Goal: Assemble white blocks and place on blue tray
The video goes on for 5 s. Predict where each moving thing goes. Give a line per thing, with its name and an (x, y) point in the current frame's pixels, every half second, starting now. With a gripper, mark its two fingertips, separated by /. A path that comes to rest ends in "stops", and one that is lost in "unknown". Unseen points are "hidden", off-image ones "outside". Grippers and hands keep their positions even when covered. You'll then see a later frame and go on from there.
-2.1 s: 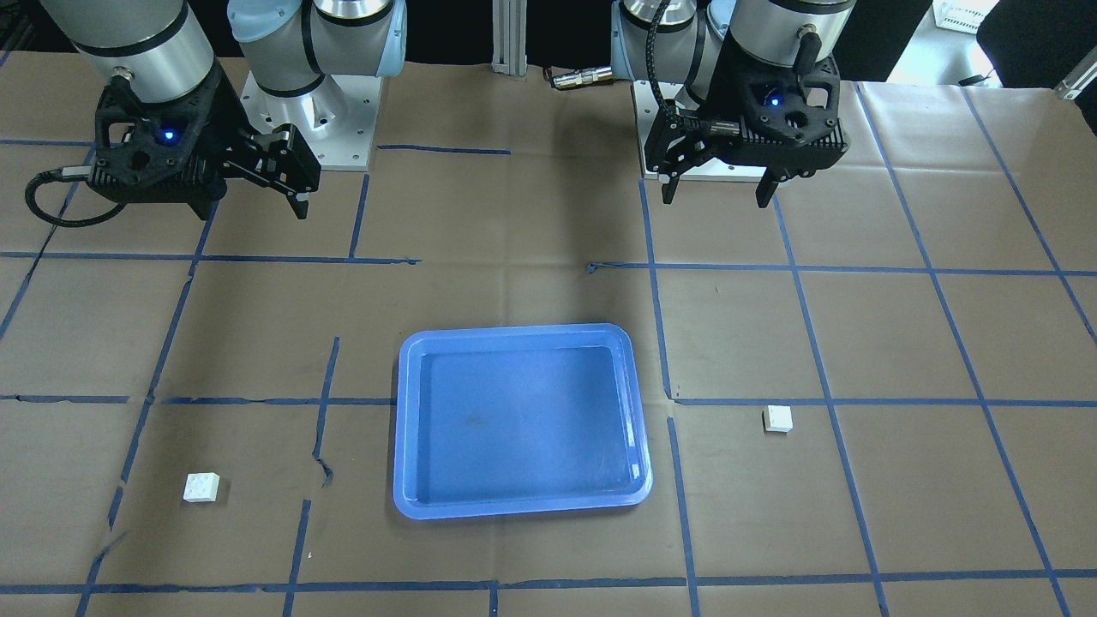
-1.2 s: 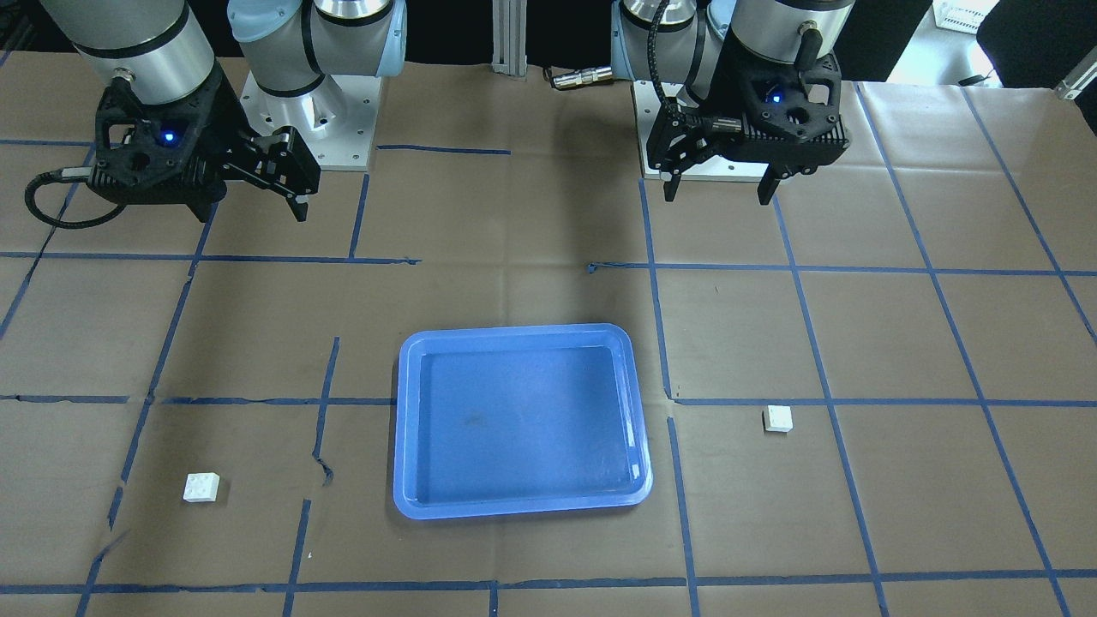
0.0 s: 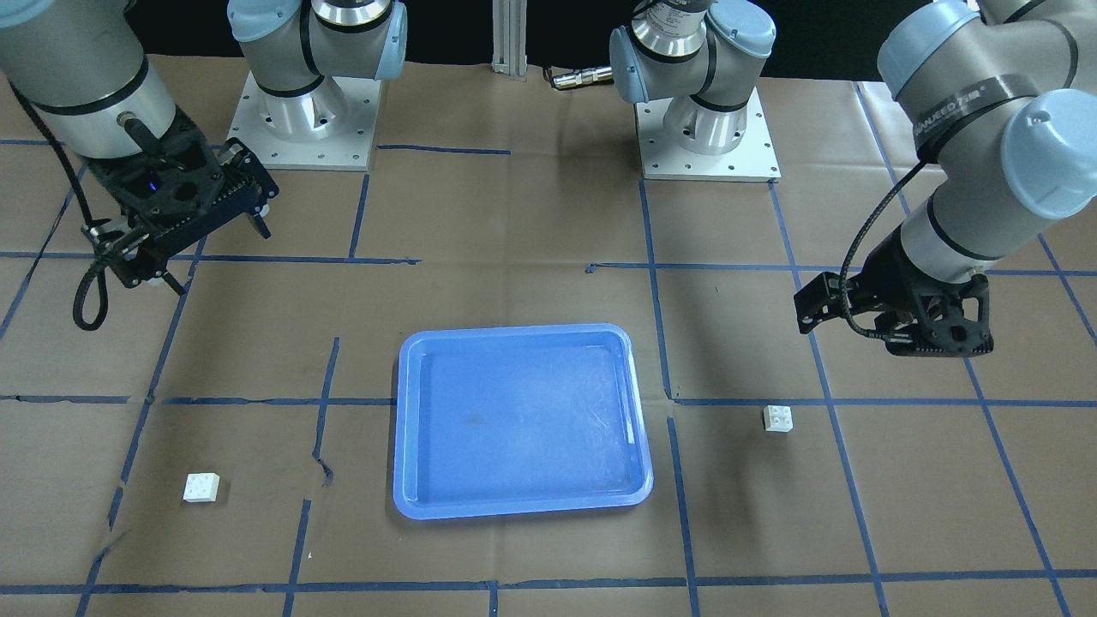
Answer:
white block: (778, 418) (779, 419) (781, 420) (783, 421) (714, 412) (637, 402) (569, 393) (558, 395) (547, 396) stops
white block: (202, 488) (202, 488) (202, 488) (202, 488) (202, 488) (202, 488) (202, 488) (200, 486) (198, 483) (195, 476) (189, 461)
robot's left gripper: (872, 328)/(802, 327) (832, 394)/(770, 392) (811, 413)/(756, 412) (797, 420)/(766, 420) (770, 429)/(745, 426) (626, 409)/(605, 396) (571, 406)/(563, 385) (548, 408)/(544, 387) (540, 406)/(537, 385) (539, 412)/(535, 383) (550, 398)/(541, 349)
robot's right gripper: (261, 237)/(184, 287) (163, 291)/(114, 368) (65, 384)/(29, 472) (73, 435)/(45, 520) (124, 460)/(97, 538) (173, 460)/(157, 531) (193, 453)/(181, 521) (200, 449)/(190, 514) (201, 466)/(197, 494) (185, 469)/(180, 496) (168, 453)/(159, 481)

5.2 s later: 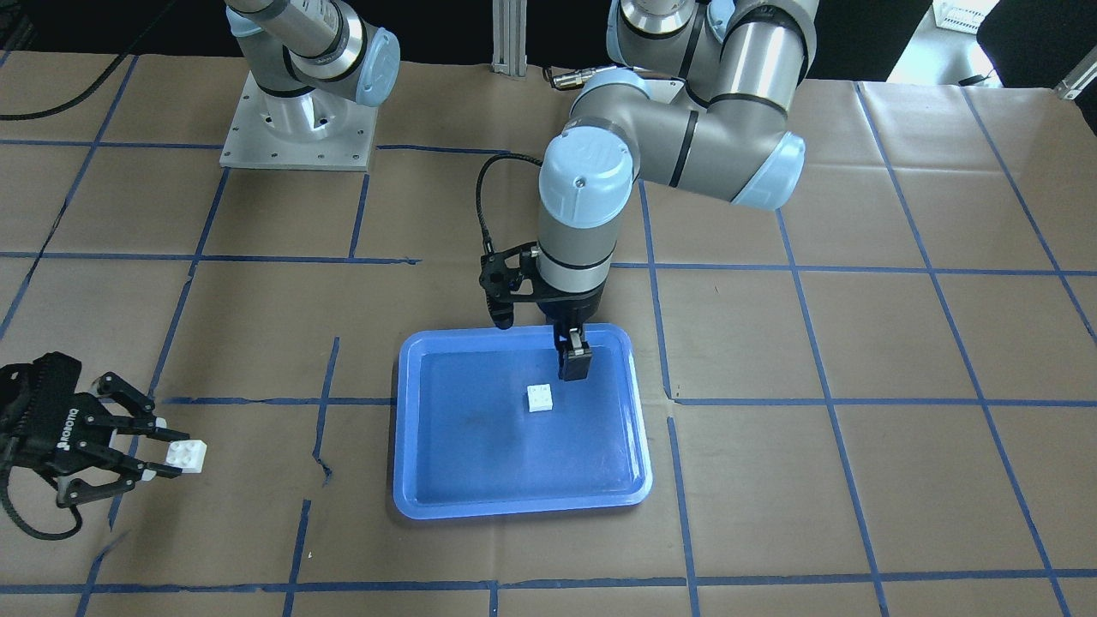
white block: (187, 456) (300, 439) (414, 422) (473, 412) (493, 408) (510, 404) (513, 402) stops
robot's left gripper: (564, 376)/(553, 324) (624, 284)/(596, 226) (713, 242)/(643, 202) (748, 243)/(663, 238) (753, 239)/(669, 238) (755, 234)/(670, 233) (755, 227)/(671, 227) stops
robot's right gripper: (186, 442)/(179, 471) (304, 402)/(302, 429) (424, 403)/(421, 428) (488, 401)/(487, 424) (499, 401)/(499, 423) (509, 392)/(510, 413) (515, 388)/(515, 409) stops

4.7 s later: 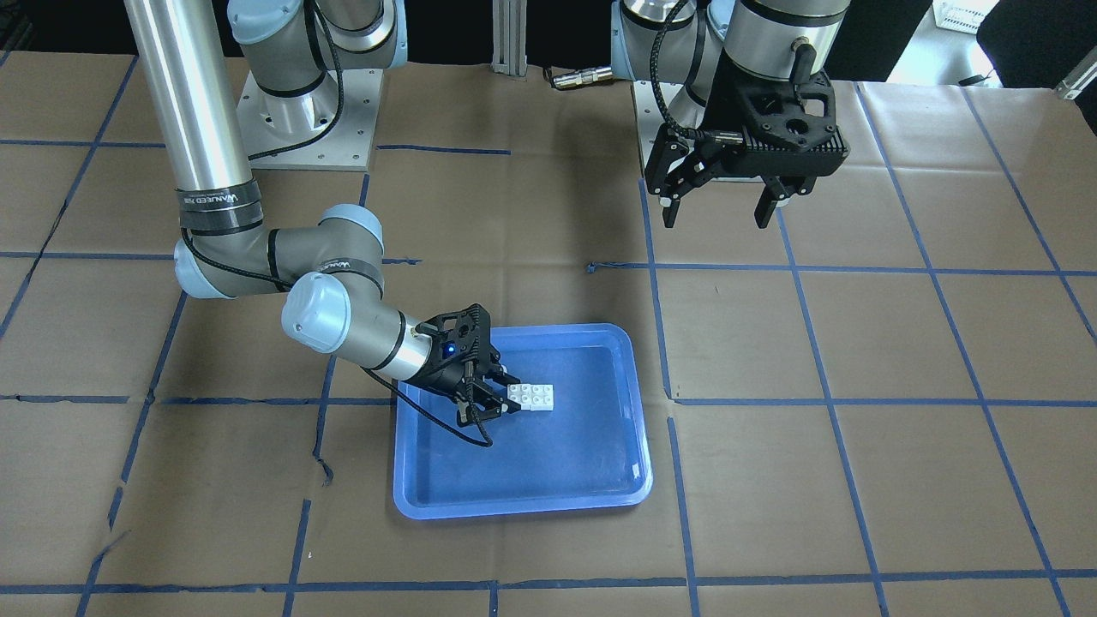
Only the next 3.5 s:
robot's right gripper: (516, 386)/(516, 407) (516, 384)/(516, 409) (516, 384)/(516, 412) (509, 386)/(503, 440) (478, 374)/(456, 438) (416, 332)/(364, 388) (372, 268)/(297, 303) (320, 222)/(231, 235)

